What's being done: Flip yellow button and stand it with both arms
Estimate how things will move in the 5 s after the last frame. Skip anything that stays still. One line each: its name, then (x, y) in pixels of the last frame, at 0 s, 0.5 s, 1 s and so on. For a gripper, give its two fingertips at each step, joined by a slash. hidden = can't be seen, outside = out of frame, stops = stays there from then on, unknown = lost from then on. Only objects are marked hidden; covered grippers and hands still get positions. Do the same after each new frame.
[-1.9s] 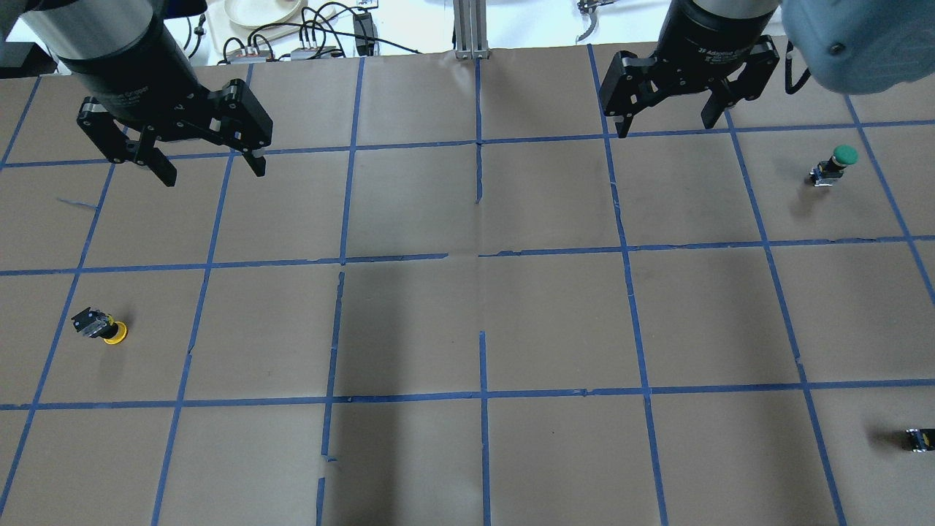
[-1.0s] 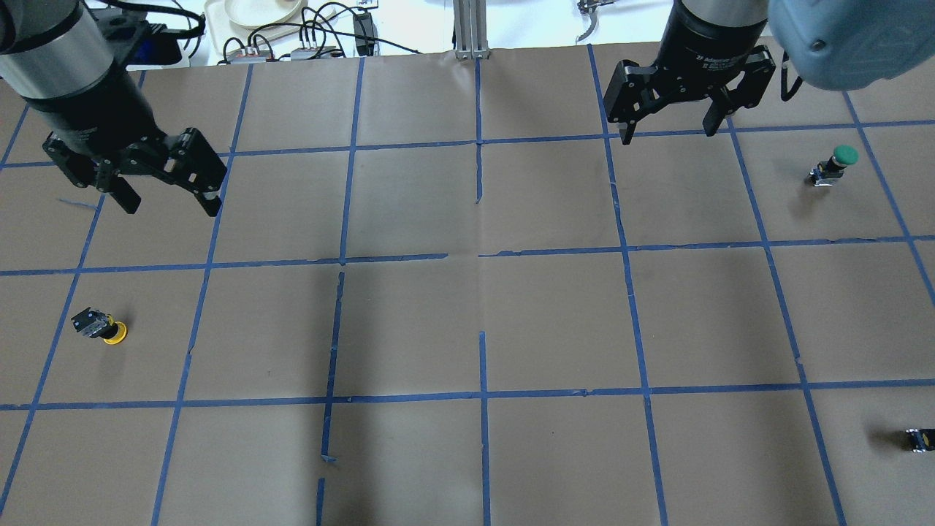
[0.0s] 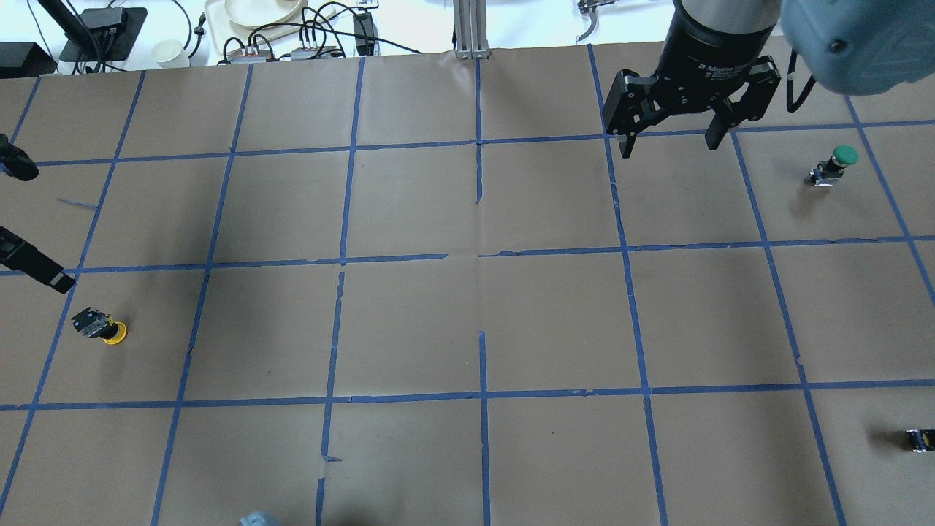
yellow push button: (99, 327) (99, 327) (99, 327) (103, 326) (151, 316) (199, 306) (254, 293) (337, 255) (400, 208) (427, 172) (438, 157)
robot's left gripper: (26, 261)/(68, 283) (54, 292)/(82, 326) (78, 298)/(100, 333) (83, 305)/(100, 333) (94, 310)/(102, 323) (151, 296)/(159, 305) (235, 291)/(241, 292) (333, 255)/(335, 250) (386, 217)/(385, 207) (420, 172)/(415, 157) (431, 169)/(426, 153)
robot's right gripper: (628, 152)/(708, 145) (626, 147)/(704, 140) (625, 144)/(701, 138) (630, 145)/(707, 139) (630, 140)/(707, 135) (622, 137)/(697, 132) (615, 126)/(688, 122) (601, 105)/(672, 106) (593, 86)/(654, 119) (530, 51)/(576, 126) (488, 24)/(527, 119)

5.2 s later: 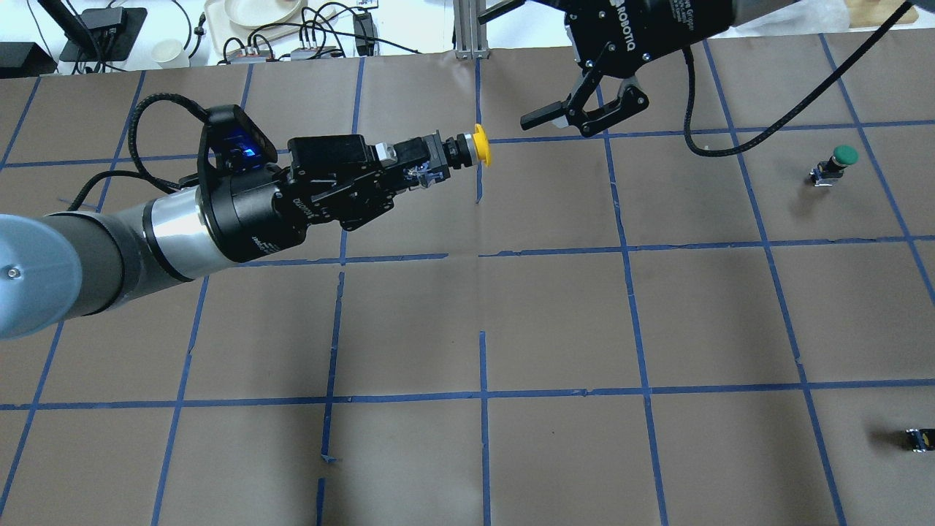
yellow push button: (444, 155) (451, 124) (453, 116) (455, 114) (457, 114) (500, 125) (618, 154) (741, 173) (813, 212) (847, 254) (872, 282)
robot's left gripper: (437, 156)/(431, 138) (441, 139)/(433, 119) (440, 129)/(432, 107) (441, 129)/(433, 107) (443, 136)/(435, 112) (427, 164)/(404, 103) (359, 179)/(343, 121) (334, 187)/(326, 131) (315, 195)/(335, 154) (285, 199)/(333, 188) (233, 186)/(294, 187)
robot's right gripper: (467, 45)/(508, 137) (466, 93)/(507, 173) (458, 63)/(496, 148) (456, 78)/(479, 130) (457, 86)/(477, 129) (485, 98)/(508, 136) (612, 128)/(638, 148) (737, 156)/(760, 160) (809, 200)/(827, 192) (854, 258)/(868, 245) (880, 282)/(892, 267)

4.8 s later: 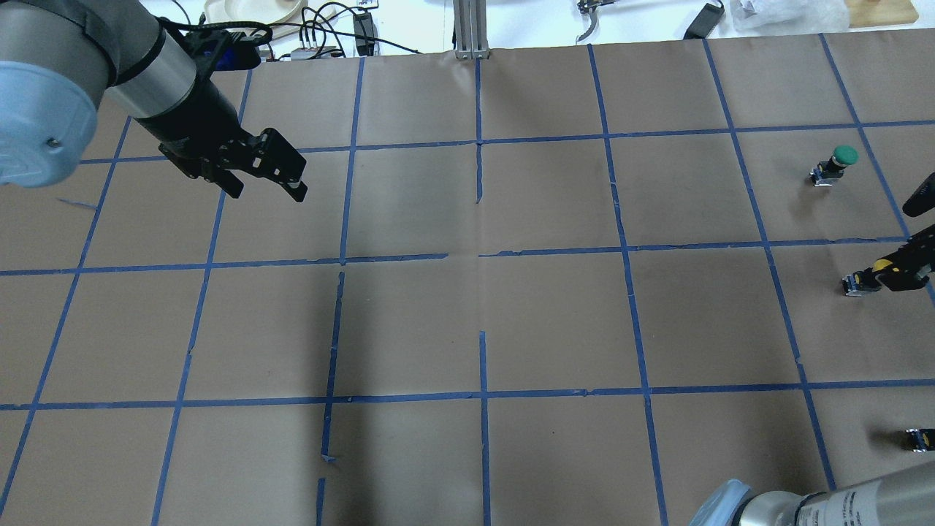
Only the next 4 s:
yellow push button: (868, 279) (878, 285) (883, 284) (882, 288) (883, 293) stops
robot's left gripper: (246, 195)/(304, 196) (226, 177)/(292, 173) (222, 167)/(289, 160) (213, 155)/(283, 150) (213, 155)/(286, 156) (206, 153)/(280, 155) (212, 155)/(286, 158) (217, 161)/(290, 164) (228, 167)/(300, 169)
robot's right gripper: (871, 278)/(884, 263) (889, 284)/(901, 268) (889, 285)/(901, 269) (890, 289)/(903, 273) (903, 297)/outside (913, 230)/outside (813, 144)/(878, 133) (647, 142)/(721, 139) (603, 159)/(678, 155)

